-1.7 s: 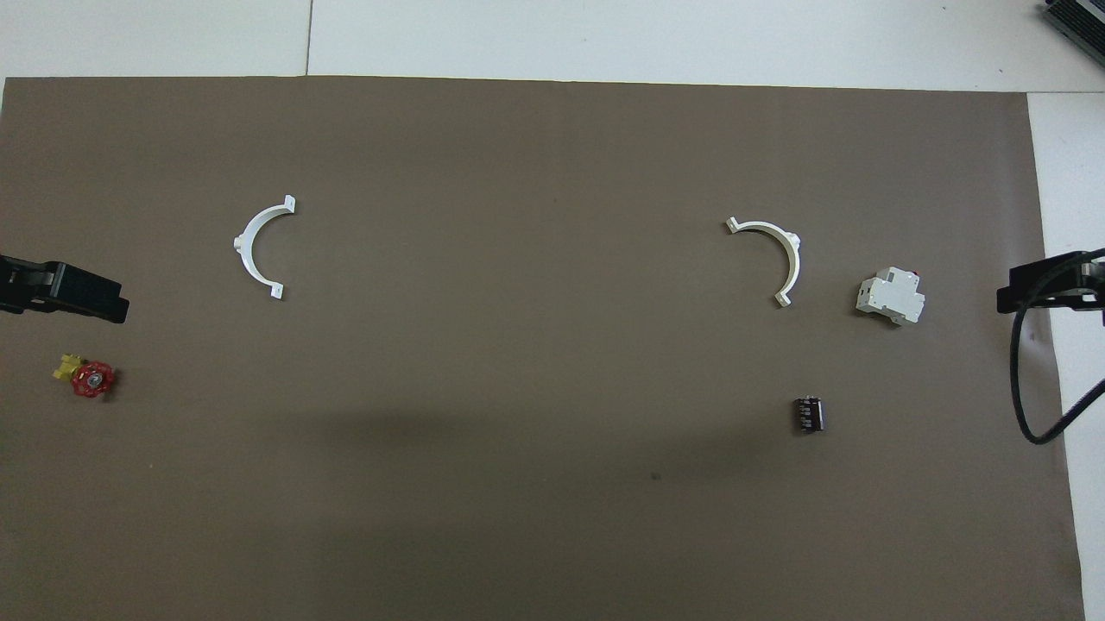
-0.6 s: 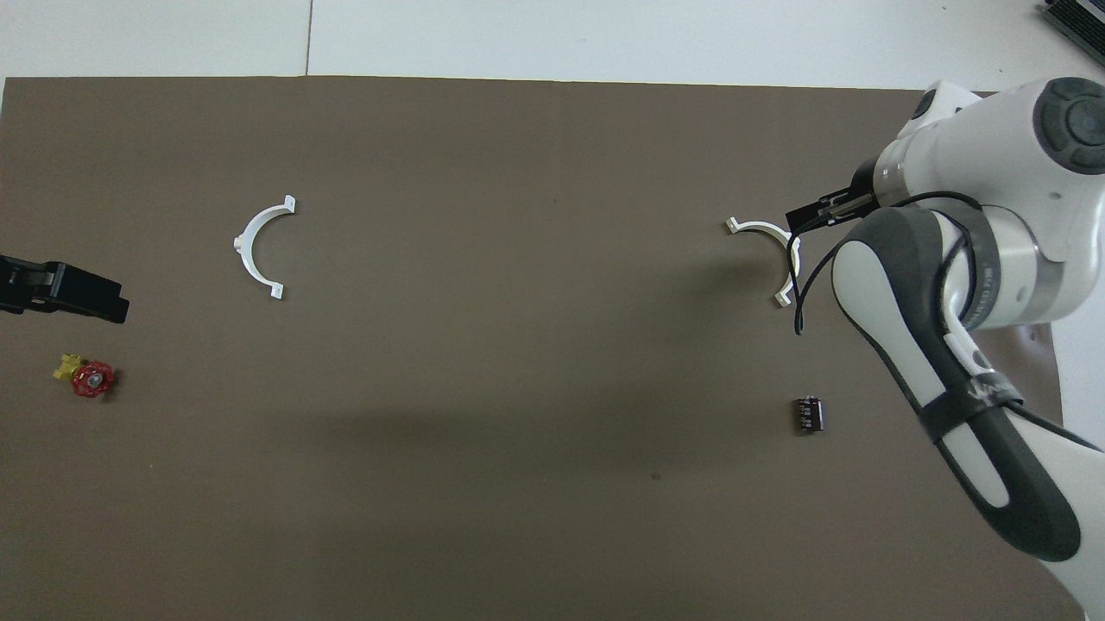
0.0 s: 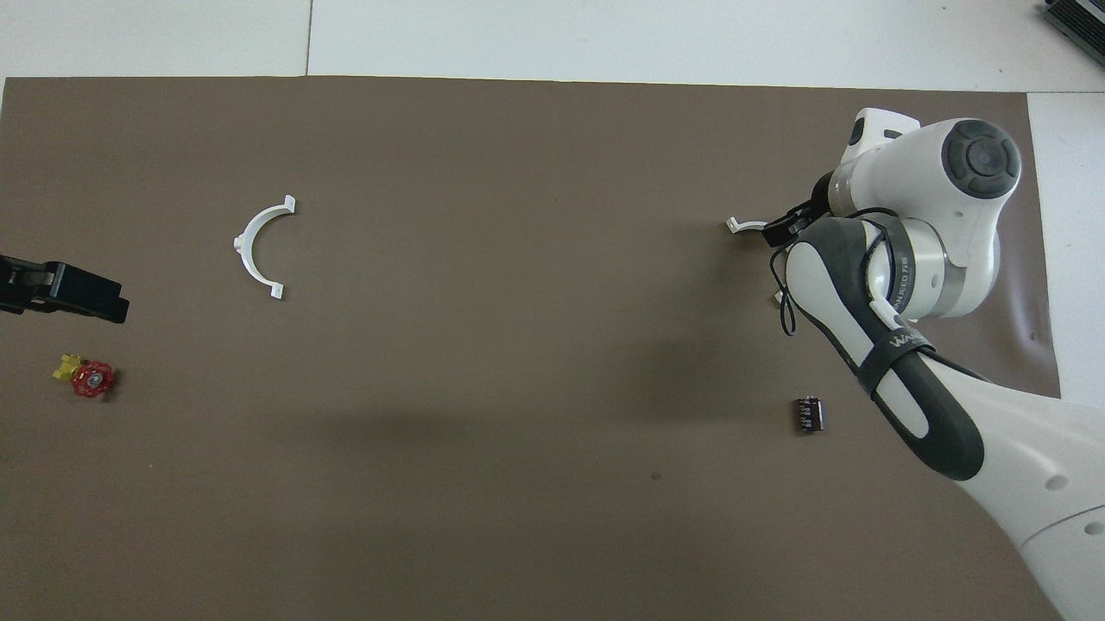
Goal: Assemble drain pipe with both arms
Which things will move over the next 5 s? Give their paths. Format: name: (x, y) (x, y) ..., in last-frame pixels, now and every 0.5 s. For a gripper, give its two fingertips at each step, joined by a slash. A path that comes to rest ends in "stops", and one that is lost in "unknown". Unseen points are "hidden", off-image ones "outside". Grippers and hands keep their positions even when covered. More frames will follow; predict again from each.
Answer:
white half-ring pipe clamp: (767, 260) (767, 254) (746, 247) (655, 267) (575, 301) (554, 313) stops
robot's left gripper: (115, 310)/(18, 303) (115, 310)/(18, 303) (115, 310)/(18, 303) (115, 310)/(18, 303) (123, 324)/(28, 316) (137, 288)/(49, 281) (185, 242)/(109, 238) (232, 215)/(168, 212) (246, 217)/(194, 216) (258, 238)/(217, 238) (255, 237)/(242, 237)
robot's right gripper: (804, 208)/(757, 239) (793, 226)/(770, 244) (777, 228)/(767, 232) (649, 263)/(638, 265) (596, 286)/(585, 290) (574, 298)/(563, 302) (573, 302)/(548, 311) (662, 236)/(595, 245) (882, 239)/(801, 227) (1070, 290)/(969, 278) (1089, 295)/(987, 284)

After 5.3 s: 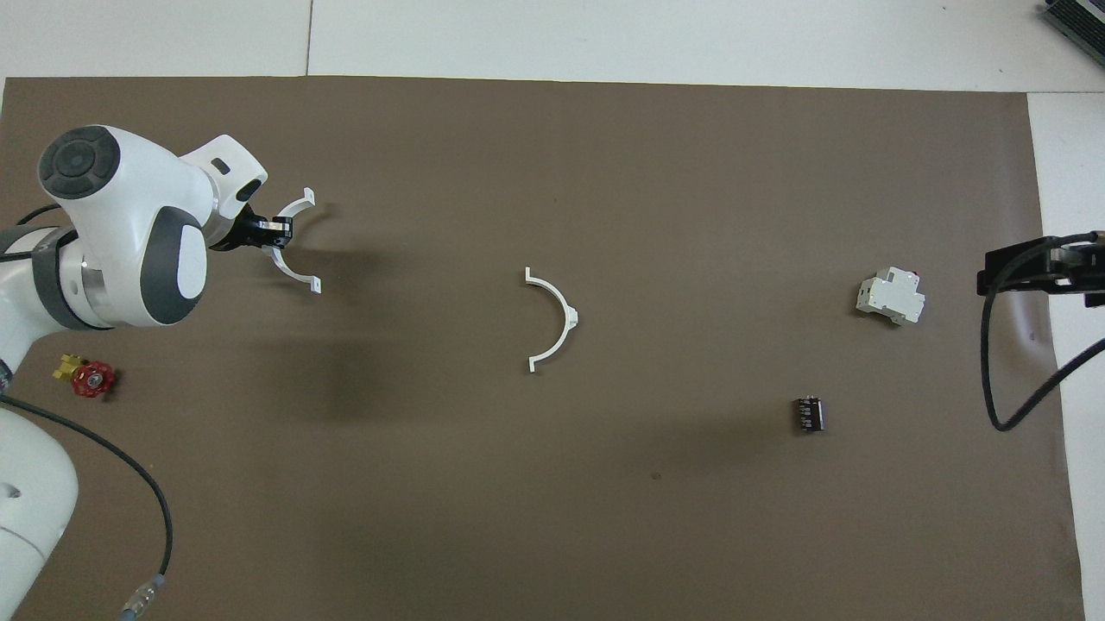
white half-ring pipe clamp: (292, 240) (419, 270) (483, 296) (495, 301) (499, 309) (504, 316) stops
robot's left gripper: (291, 240)/(278, 240) (408, 268)/(395, 269) (469, 291)/(455, 291) (480, 294)/(467, 294) (487, 306)/(475, 305) (492, 309)/(479, 308) (494, 311)/(481, 310) (495, 311)/(481, 310) (516, 310)/(466, 307) (473, 289)/(409, 286) (328, 281)/(256, 276)

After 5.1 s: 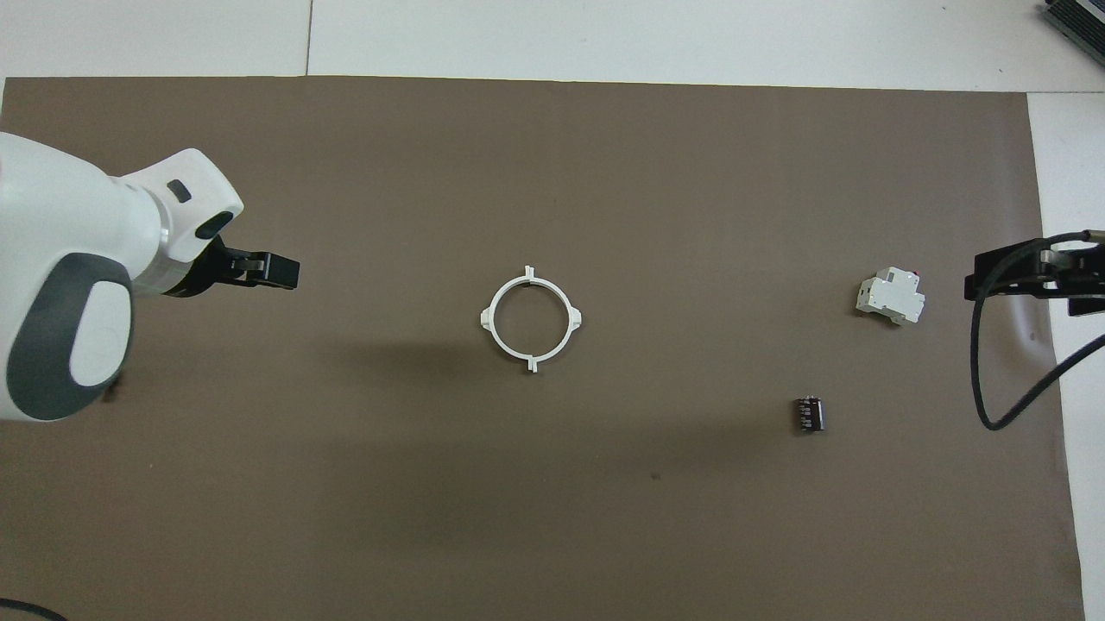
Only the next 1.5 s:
robot's left gripper: (292, 278)/(217, 273) (158, 256)/(67, 252) (116, 277)/(17, 274) (129, 306)/(33, 303)

